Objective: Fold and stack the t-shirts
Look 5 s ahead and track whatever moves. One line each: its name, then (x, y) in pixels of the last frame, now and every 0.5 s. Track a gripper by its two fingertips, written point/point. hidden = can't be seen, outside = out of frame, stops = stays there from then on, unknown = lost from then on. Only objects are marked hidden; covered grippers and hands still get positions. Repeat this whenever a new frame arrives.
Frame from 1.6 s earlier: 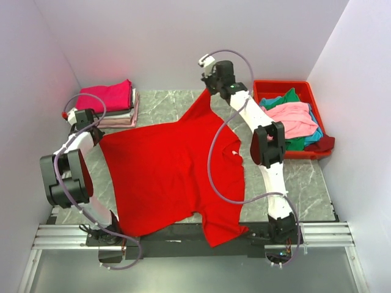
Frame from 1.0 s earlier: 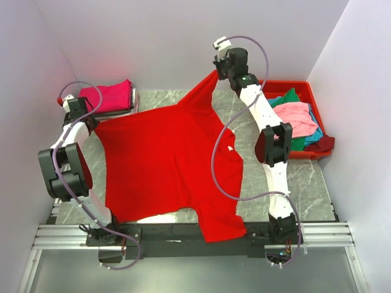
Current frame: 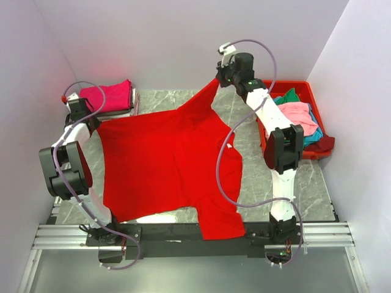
red t-shirt: (173, 163) (173, 165) (173, 166) (173, 169) (173, 171) stops
robot's left gripper: (95, 124)/(95, 124) (94, 128)/(94, 128) (94, 131)/(94, 131) (95, 134)/(95, 134) (97, 141)/(97, 141) (101, 147)/(101, 147) (87, 143)/(99, 134) (90, 149)/(102, 141) (92, 148)/(104, 140) stops
robot's right gripper: (217, 76)/(217, 76) (221, 87)/(221, 87) (222, 93)/(222, 93) (224, 99)/(224, 99) (224, 102)/(224, 102) (224, 102)/(224, 102) (225, 108)/(225, 108) (226, 119)/(226, 119) (227, 127)/(227, 127) (228, 130)/(228, 130) (226, 135)/(226, 135)

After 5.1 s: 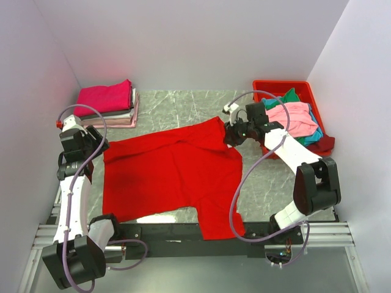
red t-shirt: (173, 173) (173, 173) (173, 173) (173, 173) (173, 173) (173, 173) (173, 173) (173, 173) (180, 169) (187, 165) (188, 165)
robot's left gripper: (93, 147)/(106, 140) (94, 146)/(106, 139) (97, 145)/(110, 138) (98, 145)/(110, 138) (98, 144)/(111, 138) (98, 145)/(110, 138) (98, 145)/(111, 138) (99, 145)/(111, 138) (99, 145)/(111, 138) (100, 145)/(112, 139) (110, 156)/(117, 151)
robot's right gripper: (224, 142)/(226, 139) (216, 125)/(221, 121) (210, 131)/(215, 128) (206, 138)/(211, 135) (209, 140)/(209, 140) (189, 162)/(191, 159) (226, 115)/(231, 114) (227, 130)/(231, 129) (231, 127)/(231, 127) (240, 119)/(240, 119) (235, 119)/(242, 116)

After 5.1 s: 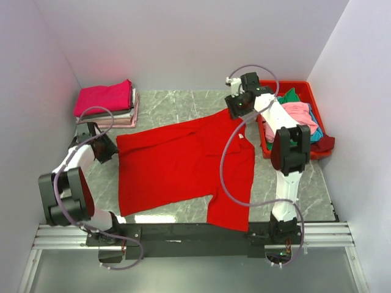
robot's left gripper: (111, 157)/(119, 151) (116, 154)/(122, 150) (121, 153)/(121, 153) (119, 156)/(119, 156) stops
robot's right gripper: (230, 119)/(237, 115) (219, 131)/(226, 127) (219, 131)/(225, 126) (219, 129)/(226, 125) (218, 131)/(225, 126) (218, 132)/(225, 127) stops

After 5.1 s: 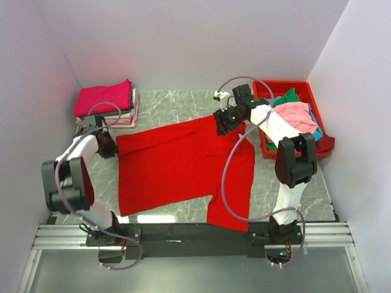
robot's left gripper: (114, 155)/(118, 153) (118, 128)/(127, 126) (95, 134)/(112, 126) (86, 148)/(104, 139) (84, 147)/(102, 137) (88, 144)/(107, 136) (128, 130)/(142, 127) (177, 114)/(187, 115) (197, 119)/(204, 121) (203, 122)/(203, 122) (184, 111)/(184, 111)
robot's right gripper: (218, 134)/(224, 129) (221, 138)/(225, 129) (205, 197)/(199, 185) (159, 212)/(153, 200) (145, 209)/(144, 205) (153, 215)/(153, 215) (173, 228)/(164, 213) (221, 147)/(231, 130) (230, 144)/(238, 131) stops

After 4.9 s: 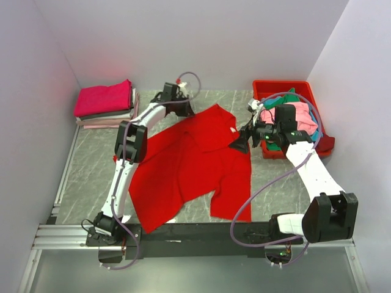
red t-shirt: (188, 166) (178, 151) (178, 151) (178, 151) (180, 150) stops
robot's left gripper: (194, 115)/(194, 115) (165, 107)/(165, 107) (149, 87)/(159, 84) (111, 114)/(128, 111) (132, 150)/(145, 148) (168, 185)/(180, 186) (167, 225)/(178, 229) (168, 213)/(177, 216) (167, 216)/(173, 219) (171, 218)/(171, 218) (167, 219)/(167, 219)
robot's right gripper: (229, 145)/(238, 133) (230, 144)/(240, 136) (229, 125)/(241, 122) (229, 134)/(234, 133) (234, 127)/(234, 127) (230, 128)/(240, 125) (234, 131)/(242, 120) (232, 145)/(238, 135) (235, 144)/(241, 136) (245, 151)/(250, 141) (253, 157)/(257, 151)

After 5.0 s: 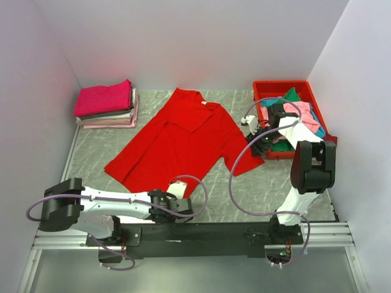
red t-shirt: (181, 150) (181, 150) (181, 150) (181, 150) (181, 149) (178, 148) (173, 148) (170, 148) stops
robot's left gripper: (167, 218)/(167, 218) (167, 220)/(167, 220) (167, 219)/(167, 219) (167, 219)/(167, 219) (167, 217)/(167, 217) (165, 211)/(165, 211) (166, 216)/(166, 216) (165, 216)/(165, 216) (166, 210)/(166, 210) (162, 204)/(162, 204) (157, 199)/(157, 199)
robot's right gripper: (253, 156)/(257, 150) (255, 167)/(258, 159) (262, 169)/(262, 160) (260, 166)/(260, 166) (252, 149)/(252, 149) (246, 123)/(246, 123) (229, 105)/(229, 105) (222, 95)/(222, 95) (214, 88)/(214, 88) stops

